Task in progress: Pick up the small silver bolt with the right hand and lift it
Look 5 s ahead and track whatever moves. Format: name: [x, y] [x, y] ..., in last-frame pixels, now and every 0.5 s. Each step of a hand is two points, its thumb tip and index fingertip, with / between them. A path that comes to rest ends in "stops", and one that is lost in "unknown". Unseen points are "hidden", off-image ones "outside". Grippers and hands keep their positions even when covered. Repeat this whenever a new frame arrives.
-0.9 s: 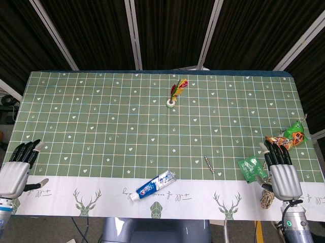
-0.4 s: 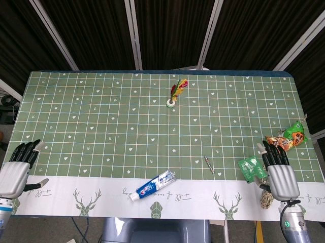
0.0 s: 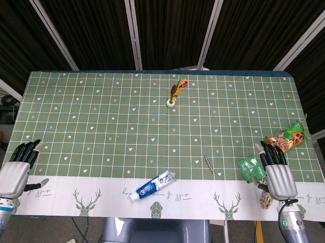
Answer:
right robot hand: [253, 177]/[255, 144] [229, 166]/[232, 133] [214, 167]/[219, 136] [210, 171]/[215, 142] [209, 172]/[214, 143] [210, 171]/[216, 143] [214, 168]/[220, 141] [215, 165]/[221, 139] [210, 162]/[215, 141] [203, 161]/[206, 148] [202, 161]/[204, 152]

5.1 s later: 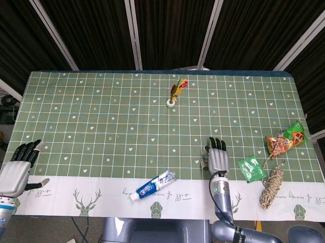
small silver bolt: [211, 162] [211, 162] [211, 161] [209, 159] [209, 152] [208, 140] [209, 129] [213, 117] [216, 114] [219, 115] [221, 115]
right robot hand: [202, 161]/[204, 152] [203, 161]/[204, 155] [204, 160]/[204, 157] [201, 158]/[202, 155] [202, 150]/[203, 147] [204, 137]/[205, 135] [206, 126]/[207, 124] [210, 114]/[211, 112] [214, 111]/[215, 109] [216, 112]/[217, 111] [218, 113]/[219, 111]

